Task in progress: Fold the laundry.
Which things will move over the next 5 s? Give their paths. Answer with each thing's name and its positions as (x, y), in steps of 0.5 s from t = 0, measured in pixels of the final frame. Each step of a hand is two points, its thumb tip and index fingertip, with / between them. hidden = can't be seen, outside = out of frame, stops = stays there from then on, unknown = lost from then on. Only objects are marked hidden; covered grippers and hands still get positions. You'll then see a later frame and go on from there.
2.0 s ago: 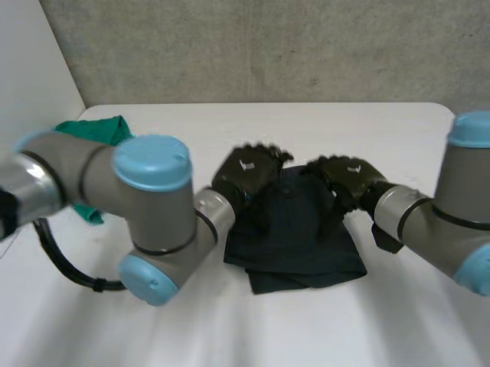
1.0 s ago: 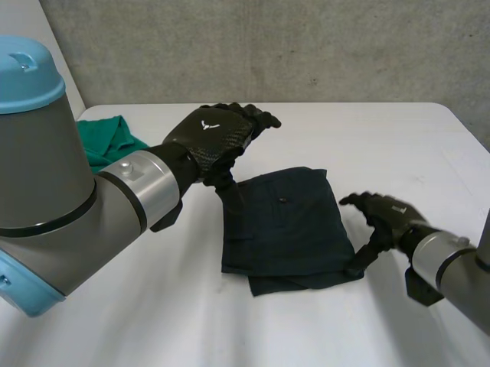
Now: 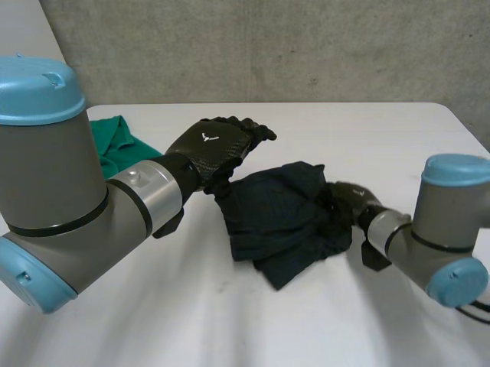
dark folded shorts: (284, 221) (359, 164) (452, 145) (461, 155) stops
green towel: (108, 163) (108, 163) (108, 163) (108, 163) (108, 163) (107, 163) (219, 221) (263, 245) (261, 245) (246, 223) (226, 201)
left robot hand: (234, 216)/(275, 137) (234, 216)/(272, 135) (234, 216)/(272, 134) (234, 220)/(271, 138) (159, 135)/(175, 51) (89, 190)/(100, 152) (201, 240)/(233, 175) (197, 231)/(233, 168) (170, 215)/(198, 175) (175, 226)/(196, 186) (175, 236)/(196, 184)
right robot hand: (325, 231)/(318, 200) (401, 176)/(391, 143) (476, 166)/(480, 138) outside (477, 89)/(462, 31) (336, 241)/(296, 179) (368, 220)/(334, 153) (352, 253)/(326, 184) (322, 268)/(307, 224) (312, 220)/(297, 185) (309, 176)/(285, 132)

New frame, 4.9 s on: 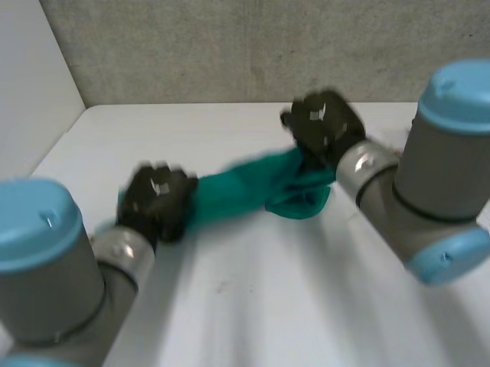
green towel: (228, 195) (215, 225) (211, 237) (214, 237) (217, 237) (210, 214) (207, 181) (172, 149) (200, 173) (227, 197) (243, 190)
left robot hand: (175, 237)/(194, 183) (177, 231)/(202, 186) (178, 230)/(203, 190) (177, 233)/(201, 195) (175, 236)/(198, 200) (139, 161)/(160, 112) (107, 103)/(117, 65) (93, 60)/(107, 19) (102, 91)/(113, 56) (111, 123)/(119, 93) (113, 135)/(118, 109)
right robot hand: (308, 167)/(286, 122) (314, 214)/(284, 169) (317, 238)/(283, 192) (317, 245)/(283, 199) (317, 252)/(283, 206) (328, 265)/(299, 196) (338, 283)/(320, 214) (297, 259)/(283, 196) (328, 230)/(312, 181) (360, 201)/(341, 167) (385, 167)/(364, 144)

